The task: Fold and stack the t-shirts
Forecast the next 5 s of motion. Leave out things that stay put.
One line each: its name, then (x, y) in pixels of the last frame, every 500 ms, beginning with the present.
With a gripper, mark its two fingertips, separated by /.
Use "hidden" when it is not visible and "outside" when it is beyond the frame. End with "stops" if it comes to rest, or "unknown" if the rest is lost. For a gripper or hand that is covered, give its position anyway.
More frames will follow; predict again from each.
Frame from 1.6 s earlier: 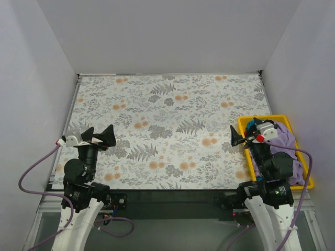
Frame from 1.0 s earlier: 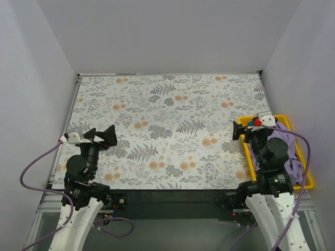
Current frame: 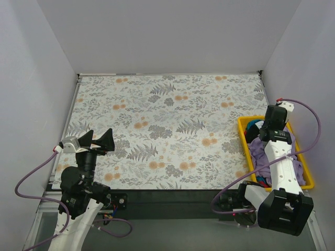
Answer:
purple t-shirt: (277, 155) (237, 138) (196, 120) (147, 108) (167, 120) (184, 128) (186, 128) (185, 128) (178, 127) (161, 123) (156, 124)
robot's left gripper: (92, 129)/(111, 127) (93, 129)/(111, 127) (95, 129)/(113, 126) (97, 128)/(115, 126) (109, 127)/(126, 126) (131, 132)/(146, 128) (140, 138)/(153, 132) (141, 139)/(154, 132) (150, 135)/(159, 130) (121, 115)/(122, 115) (117, 110)/(118, 109)
robot's right gripper: (269, 131)/(274, 133) (265, 98)/(265, 98) (195, 81)/(195, 81) (141, 81)/(141, 81) (206, 95)/(214, 94) (195, 122)/(207, 117) (178, 138)/(187, 132) (203, 125)/(203, 125) (216, 124)/(216, 124) (228, 119)/(228, 119) (226, 120)/(226, 120)

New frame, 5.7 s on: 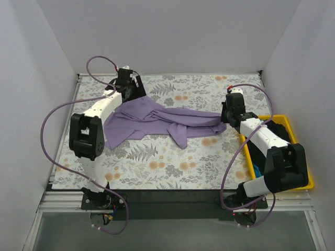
purple t-shirt: (157, 121) (157, 119) (157, 118) (157, 118) (158, 118) (159, 117) (160, 116) (167, 120) stops
robot's left gripper: (130, 98)/(143, 94) (113, 123)/(125, 114) (107, 142)/(118, 133) (113, 145)/(116, 143) (116, 142)/(117, 141) (115, 130)/(116, 130) (106, 115)/(107, 115) (106, 120)/(107, 119) (110, 115)/(121, 105) (112, 127)/(121, 118) (114, 130)/(115, 128)
robot's right gripper: (225, 117)/(225, 117) (223, 119)/(223, 119) (219, 119)/(219, 119) (219, 113)/(219, 113) (185, 119)/(195, 115) (180, 144)/(187, 138) (214, 123)/(214, 123) (229, 123)/(229, 123) (224, 122)/(224, 122) (221, 125)/(221, 125) (220, 131)/(220, 131)

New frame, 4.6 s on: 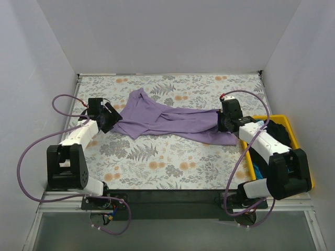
purple t-shirt: (169, 120) (168, 121) (165, 123) (162, 125) stops
robot's left gripper: (112, 127)/(121, 118) (113, 130)/(114, 129) (102, 141)/(106, 135) (105, 132)/(111, 126) (116, 122)/(122, 116) (101, 128)/(107, 120) (104, 131)/(110, 124) (106, 127)/(111, 121) (108, 126)/(113, 120) (109, 125)/(116, 119) (108, 126)/(113, 123)
robot's right gripper: (220, 127)/(220, 127) (220, 131)/(220, 131) (220, 130)/(220, 130) (218, 131)/(218, 131) (218, 130)/(218, 130) (216, 131)/(216, 131) stops

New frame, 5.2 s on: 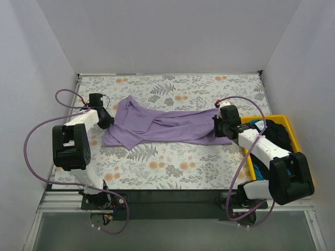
purple t-shirt: (162, 125) (162, 125) (166, 118) (164, 120) (167, 127) (170, 131) (169, 125) stops
robot's left gripper: (109, 126)/(112, 124) (109, 125)/(110, 124) (94, 91)/(95, 90) (95, 114)/(95, 113) (87, 121)/(87, 120) (93, 129)/(94, 128) (97, 129)/(98, 128) (101, 128)/(101, 127) stops
robot's right gripper: (215, 132)/(215, 132) (216, 132)/(216, 132) (221, 109)/(221, 109) (221, 124)/(221, 124) (214, 157)/(222, 157) (214, 140)/(219, 140) (211, 111)/(218, 112) (216, 136)/(228, 138) (211, 150)/(220, 152) (212, 148)/(222, 150) (213, 148)/(215, 148)

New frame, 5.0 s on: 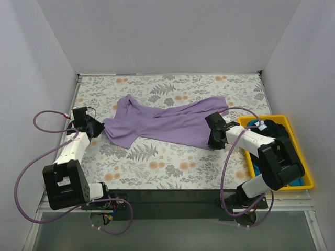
purple t-shirt: (168, 123) (158, 116) (157, 96) (158, 103) (161, 129) (166, 134) (169, 133) (169, 132) (169, 134) (169, 136) (170, 137)
robot's left gripper: (103, 128)/(104, 127) (97, 116)/(98, 115) (59, 69)/(60, 67) (2, 42)/(3, 40) (82, 47)/(83, 46) (118, 89)/(118, 89) (120, 88)/(120, 88) (116, 79)/(116, 78) (116, 88)/(117, 87) (118, 95)/(118, 94) (118, 102)/(118, 101)
robot's right gripper: (213, 148)/(214, 148) (221, 128)/(221, 128) (247, 78)/(247, 78) (280, 71)/(280, 71) (230, 79)/(230, 79) (224, 99)/(224, 99) (229, 90)/(229, 90) (230, 89)/(230, 89) (231, 95)/(231, 95) (232, 103)/(232, 103) (233, 106)/(233, 106)

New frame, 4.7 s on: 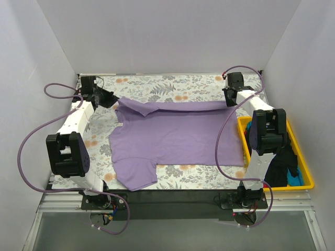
robot's left gripper: (118, 99)/(118, 98) (120, 111)/(120, 110) (121, 122)/(122, 120) (114, 126)/(121, 114) (117, 112)/(126, 104) (119, 112)/(122, 109) (111, 115)/(120, 108) (134, 126)/(146, 127) (133, 125)/(144, 128) (133, 119)/(142, 123) (128, 111)/(137, 114)
robot's right gripper: (233, 104)/(233, 104) (233, 107)/(233, 107) (231, 112)/(235, 111) (217, 109)/(227, 108) (203, 108)/(210, 108) (200, 109)/(207, 109) (197, 104)/(205, 104) (188, 121)/(196, 119) (192, 132)/(200, 130) stops

